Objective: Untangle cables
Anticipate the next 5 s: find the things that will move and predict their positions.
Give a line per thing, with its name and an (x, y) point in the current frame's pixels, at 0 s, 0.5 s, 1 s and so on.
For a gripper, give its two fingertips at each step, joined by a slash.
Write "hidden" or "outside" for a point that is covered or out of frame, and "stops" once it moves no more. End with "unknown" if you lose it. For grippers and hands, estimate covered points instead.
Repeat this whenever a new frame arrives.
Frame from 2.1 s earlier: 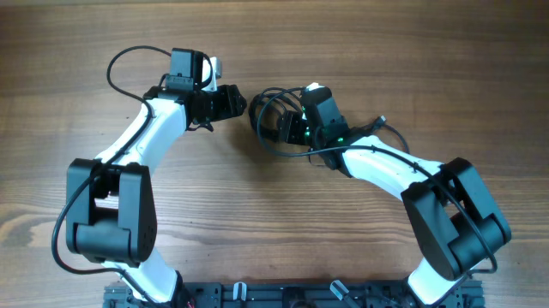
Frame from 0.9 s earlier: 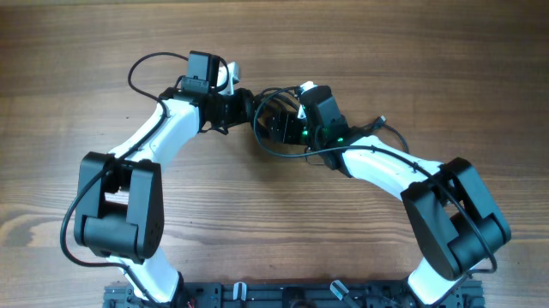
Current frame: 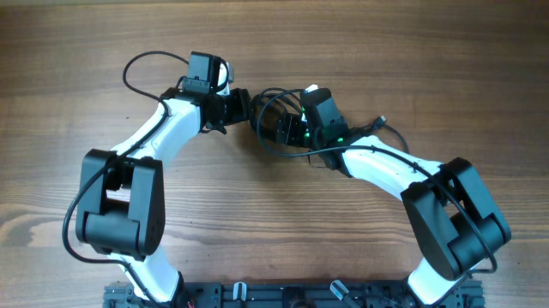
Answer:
long black cable: (287, 116) (287, 116) (289, 115) (295, 115) (298, 112) (287, 107) (282, 106) (280, 107) (278, 108) (279, 111) (281, 114)
thin black cable: (274, 115) (274, 115) (277, 114) (282, 113) (283, 110) (273, 104) (268, 103) (266, 104) (264, 105) (266, 106) (270, 108)
robot's left gripper: (236, 114)/(256, 108) (243, 117)/(258, 112) (257, 114)/(258, 114) (263, 112)/(264, 112) (264, 112)/(265, 112) (246, 106)/(247, 106) (247, 106)/(247, 106) (249, 105)/(249, 105) (247, 107)/(247, 107) (217, 117)/(219, 115) (212, 120)/(219, 113)
robot's right gripper: (276, 125)/(298, 128) (276, 126)/(298, 133) (277, 130)/(297, 137) (281, 132)/(285, 135) (290, 128)/(290, 128) (280, 120)/(281, 120) (281, 117)/(282, 117) (280, 112)/(281, 112) (282, 112)/(283, 112) (294, 119)/(295, 119) (289, 119)/(295, 119)

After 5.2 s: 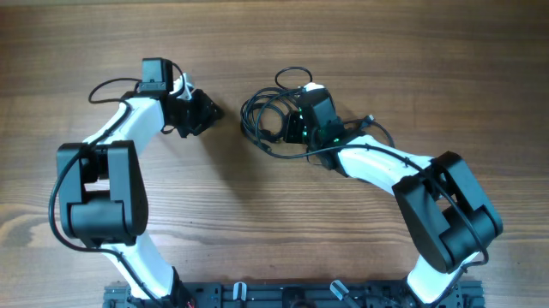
robot's right gripper: (283, 121)/(293, 122) (266, 111)/(279, 111) (280, 101)/(280, 101) (300, 113)/(301, 114) (268, 112)/(269, 112) (258, 107)/(263, 108) (253, 108)/(258, 109) (247, 116)/(253, 117) (245, 118)/(251, 119) (242, 117)/(249, 118) (238, 123)/(246, 123)

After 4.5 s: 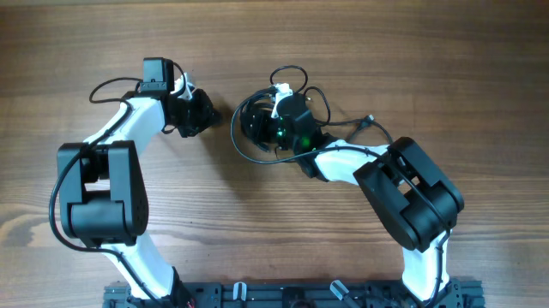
black cable with silver plug: (329, 131) (329, 131) (329, 131) (329, 131) (329, 131) (329, 131) (329, 131) (327, 133) (320, 134) (314, 130) (307, 127)
long black cable: (282, 115) (282, 115) (281, 115) (282, 115) (282, 115) (282, 115) (282, 113) (279, 112) (272, 115) (266, 114) (260, 113)
thin black cable: (271, 109) (270, 107) (269, 106) (269, 105) (269, 105) (269, 105) (266, 107) (261, 113) (256, 118) (250, 119) (243, 120)
robot's left gripper: (220, 117)/(221, 115) (220, 117)/(221, 115) (220, 117)/(221, 115) (220, 117)/(222, 115) (220, 116)/(222, 115) (220, 116)/(222, 115) (220, 116)/(222, 115) (229, 111)/(234, 107) (237, 109)/(243, 104) (253, 116)/(262, 111) (239, 117)/(239, 117)
robot's right gripper: (242, 117)/(249, 118) (238, 123)/(246, 123) (241, 121)/(249, 121) (238, 121)/(248, 120) (242, 123)/(252, 122) (242, 124)/(251, 123) (249, 126)/(249, 125) (246, 115)/(246, 114) (260, 107)/(260, 107) (259, 107)/(259, 107) (265, 104)/(265, 104)

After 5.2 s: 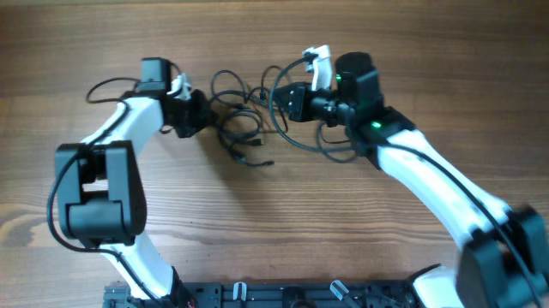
black cable with silver plug: (305, 126) (325, 105) (346, 84) (325, 143) (326, 152) (326, 152) (326, 152) (326, 152) (326, 152) (325, 148) (328, 144)
long black cable: (257, 113) (266, 113) (274, 113) stops
thin black cable: (240, 121) (242, 117) (245, 113) stops
robot's right gripper: (275, 90)/(275, 90) (330, 61)/(331, 61) (410, 55)/(411, 55) (469, 47)/(469, 47) (348, 82)/(372, 77) (301, 110)/(322, 110) (289, 123)/(308, 137) (288, 109)/(302, 128) (288, 108)/(301, 127) (288, 119)/(289, 120) (273, 83)/(273, 84)

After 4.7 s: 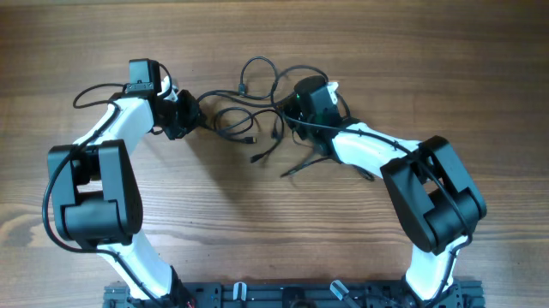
black cable with silver plug: (324, 145) (331, 144) (351, 163) (371, 181) (372, 174) (371, 164) (369, 154) (452, 99) (489, 85) (495, 98) (502, 111)
robot's right gripper: (282, 103)/(282, 103) (281, 64)/(281, 64) (320, 103)/(320, 103) (339, 142)/(347, 144) (326, 161)/(352, 166) (326, 180)/(338, 180) (339, 129)/(340, 129) (444, 17)/(444, 17) outside (535, 45)/(536, 45) (522, 73)/(523, 73)

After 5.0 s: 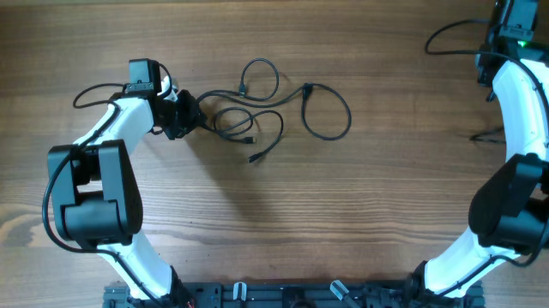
black cable with silver plug: (502, 111) (503, 104) (503, 97) stops
robot's left gripper: (204, 119)/(206, 117) (204, 119)/(206, 117) (204, 119)/(206, 117) (205, 118)/(205, 118) (205, 118)/(205, 118) (205, 118)/(205, 117) (203, 120)/(207, 115) (196, 126)/(214, 108) (185, 127)/(201, 108) (190, 121)/(196, 114) (189, 122)/(197, 113)
robot's right gripper: (522, 73)/(523, 73) (498, 74)/(545, 74) (463, 65)/(511, 70) (403, 67)/(436, 82) (321, 84)/(355, 87) (246, 102)/(277, 85) (215, 133)/(241, 105) (213, 144)/(235, 116) (201, 136)/(222, 106) (203, 140)/(224, 115) (220, 147)/(245, 123)

